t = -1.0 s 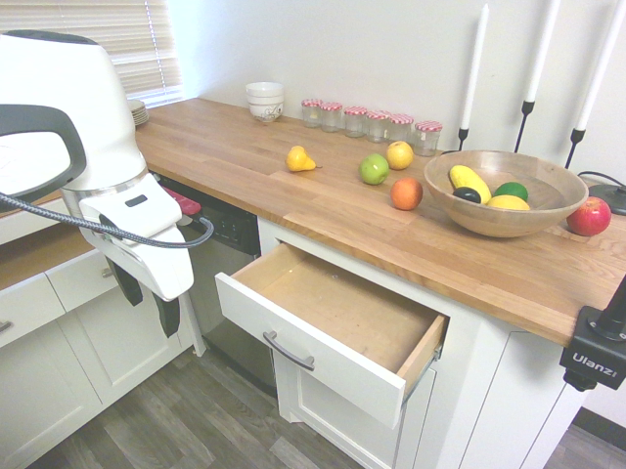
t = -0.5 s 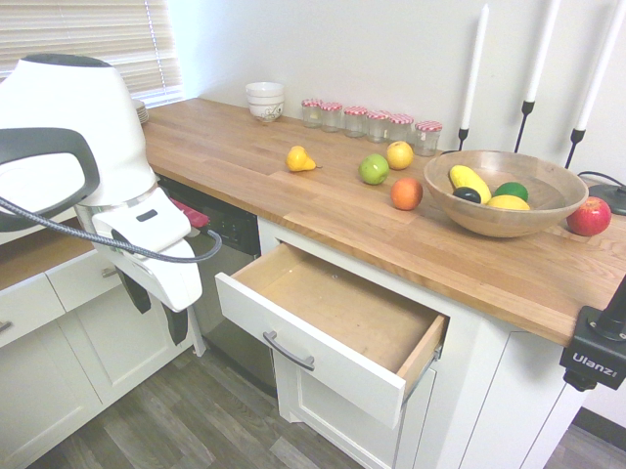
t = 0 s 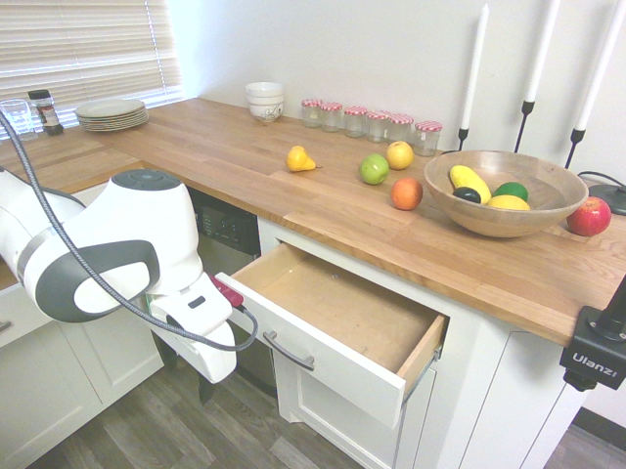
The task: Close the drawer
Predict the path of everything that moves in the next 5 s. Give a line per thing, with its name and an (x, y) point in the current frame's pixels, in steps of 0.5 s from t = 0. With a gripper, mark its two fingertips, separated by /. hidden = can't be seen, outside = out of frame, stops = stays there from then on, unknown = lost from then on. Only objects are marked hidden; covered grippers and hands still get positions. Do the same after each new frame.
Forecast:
white wooden drawer with metal handle: (332, 322) (332, 322) (332, 322) (332, 322) (332, 322) (332, 322) (332, 322) (332, 322) (339, 315) (356, 299) (364, 292)
gripper: (208, 397)/(178, 369) (238, 427)/(208, 399) (263, 422)/(232, 399) (271, 409)/(240, 389) (275, 406)/(249, 389) (271, 399)/(256, 389) (269, 394)/(265, 391) (280, 376)/(280, 376) (295, 359)/(295, 359) (319, 333)/(319, 333) (328, 320)/(328, 320)

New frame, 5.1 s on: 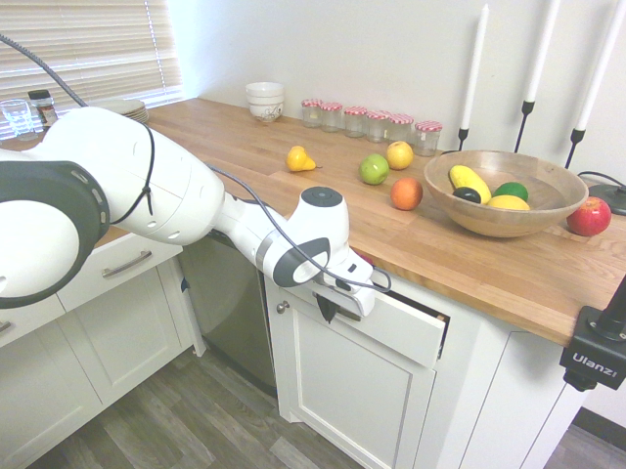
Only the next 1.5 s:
gripper: (329, 318)/(329, 318) (330, 319)/(330, 319) (310, 337)/(310, 337) (272, 354)/(272, 354)

